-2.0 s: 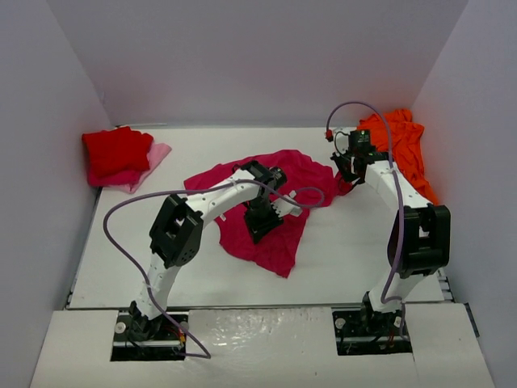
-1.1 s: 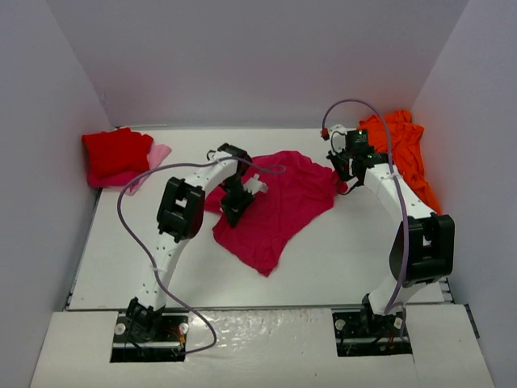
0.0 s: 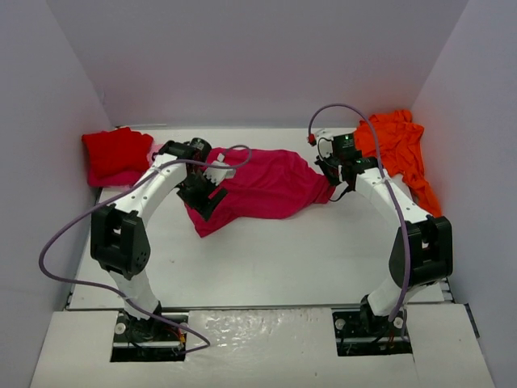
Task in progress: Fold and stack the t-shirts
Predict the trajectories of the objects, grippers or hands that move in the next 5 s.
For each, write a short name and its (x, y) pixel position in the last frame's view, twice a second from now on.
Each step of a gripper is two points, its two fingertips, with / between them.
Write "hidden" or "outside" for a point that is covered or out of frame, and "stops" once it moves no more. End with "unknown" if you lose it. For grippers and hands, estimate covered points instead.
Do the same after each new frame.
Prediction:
magenta t-shirt: (251, 183) (251, 183) (251, 183) (251, 183) (251, 183) (251, 183) (251, 176) (251, 166) (251, 175) (268, 182) (288, 192)
left gripper: (206, 220)/(187, 203) (208, 235)/(194, 223) (207, 231)/(192, 219) (206, 227)/(191, 215) (204, 227)/(194, 221) (201, 228)/(199, 226) (188, 209)/(185, 207) (168, 180)/(165, 179) (161, 169)/(158, 167) (147, 162)/(144, 160) (186, 194)/(170, 180)
right gripper: (333, 186)/(335, 184) (333, 187)/(335, 185) (333, 187)/(335, 186) (333, 187)/(335, 186) (333, 188)/(335, 186) (333, 188)/(335, 187) (337, 172)/(339, 171) (342, 148)/(345, 147) (340, 147)/(342, 145) (350, 135)/(353, 133) (346, 154)/(349, 152)

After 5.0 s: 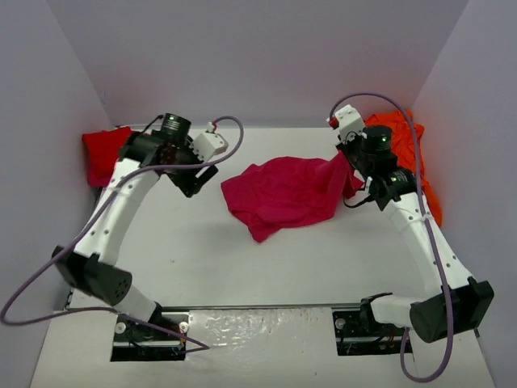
magenta t-shirt: (289, 193) (288, 193) (288, 193) (288, 193) (288, 193) (285, 189) (269, 167) (257, 151) (250, 200) (253, 220) (261, 211)
left gripper: (190, 197)/(173, 183) (254, 209)/(240, 194) (264, 211)/(250, 196) (268, 215)/(254, 199) (266, 218)/(254, 202) (251, 205)/(248, 204) (196, 165)/(193, 163) (122, 146)/(118, 142) (81, 172)/(76, 165) (147, 140)/(143, 136) (193, 132)/(190, 130)
right gripper: (346, 156)/(348, 154) (343, 176)/(346, 175) (343, 186)/(346, 185) (344, 190)/(346, 188) (345, 191)/(347, 189) (349, 184)/(351, 182) (363, 148)/(365, 145) (386, 114)/(387, 110) (405, 122)/(406, 118) (371, 144)/(373, 141) (342, 161)/(345, 159)

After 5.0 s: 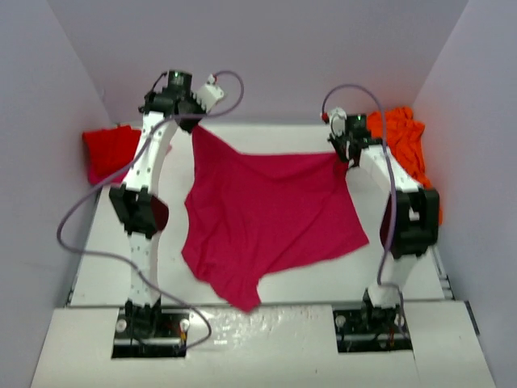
magenta t-shirt: (261, 211) (260, 201) (260, 202) (261, 214) (261, 216) (261, 216) (260, 215) (257, 203) (249, 199) stops
left gripper: (193, 132)/(190, 130) (191, 135)/(188, 134) (182, 147)/(179, 146) (186, 195)/(182, 194) (182, 198)/(178, 196) (189, 181)/(185, 180) (191, 184)/(187, 182) (180, 178)/(178, 176) (183, 169)/(168, 162) (193, 170)/(176, 157) (211, 249)/(203, 232)
right gripper: (342, 161)/(345, 159) (334, 150)/(337, 148) (337, 151)/(339, 149) (336, 184)/(339, 182) (339, 193)/(342, 192) (336, 180)/(340, 180) (334, 176)/(338, 175) (331, 168)/(334, 167) (324, 160)/(337, 161) (333, 154)/(348, 151) (345, 182)/(359, 176)

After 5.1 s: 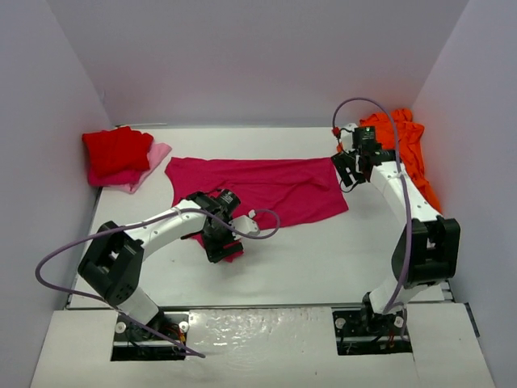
magenta t-shirt: (248, 199) (248, 199) (248, 199) (248, 199) (248, 199) (250, 198) (254, 190) stops
left gripper: (214, 262)/(207, 245) (220, 264)/(218, 260) (214, 240)/(212, 236) (216, 259)/(209, 242) (225, 266)/(217, 249) (224, 251)/(222, 248) (200, 205)/(197, 202) (215, 213)/(204, 199) (215, 214)/(204, 199) (225, 227)/(219, 211) (225, 224)/(220, 209)
right gripper: (347, 187)/(361, 181) (357, 184)/(372, 178) (356, 186)/(371, 180) (355, 188)/(369, 183) (354, 190)/(368, 184) (354, 194)/(368, 188) (354, 194)/(368, 188) (348, 196)/(362, 189) (343, 197)/(357, 190) stops

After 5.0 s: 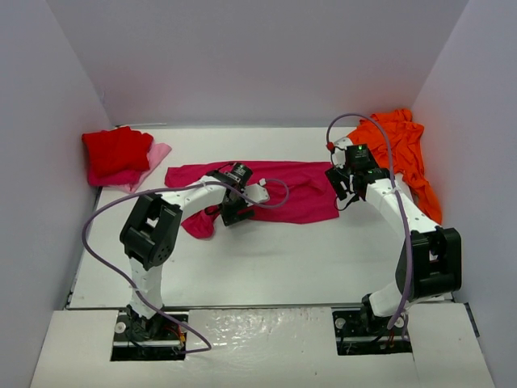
left gripper: (225, 225)/(221, 209) (221, 218)/(217, 203) (217, 215)/(214, 200) (216, 212)/(214, 202) (216, 211)/(216, 207) (216, 209)/(215, 205) (214, 207)/(213, 204) (213, 207)/(212, 204) (210, 205)/(209, 202) stops
right gripper: (342, 200)/(355, 192) (342, 200)/(355, 192) (342, 200)/(355, 193) (342, 201)/(355, 193) (342, 201)/(355, 194) (337, 209)/(350, 201) (332, 214)/(346, 205) (329, 221)/(342, 211) (329, 221)/(342, 211) (328, 224)/(340, 213) (329, 226)/(338, 213)

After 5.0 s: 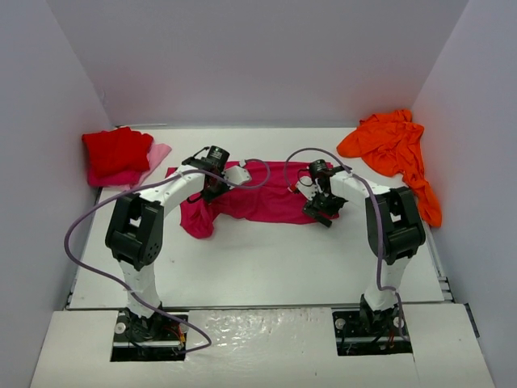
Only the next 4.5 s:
magenta t-shirt: (254, 192) (253, 194) (250, 206) (247, 219) (246, 226) stops
left gripper: (207, 203)/(205, 200) (202, 203)/(201, 201) (187, 209)/(185, 207) (172, 216)/(169, 214) (165, 217)/(162, 214) (171, 209)/(169, 207) (184, 216)/(175, 207) (181, 205)/(173, 197) (182, 209)/(177, 205) (193, 227)/(190, 224)
right gripper: (330, 226)/(338, 213) (336, 218)/(338, 215) (345, 218)/(348, 216) (355, 219)/(357, 217) (353, 214)/(356, 212) (336, 200)/(339, 198) (327, 196)/(334, 188) (330, 188)/(337, 181) (332, 189)/(336, 186) (328, 201)/(332, 199)

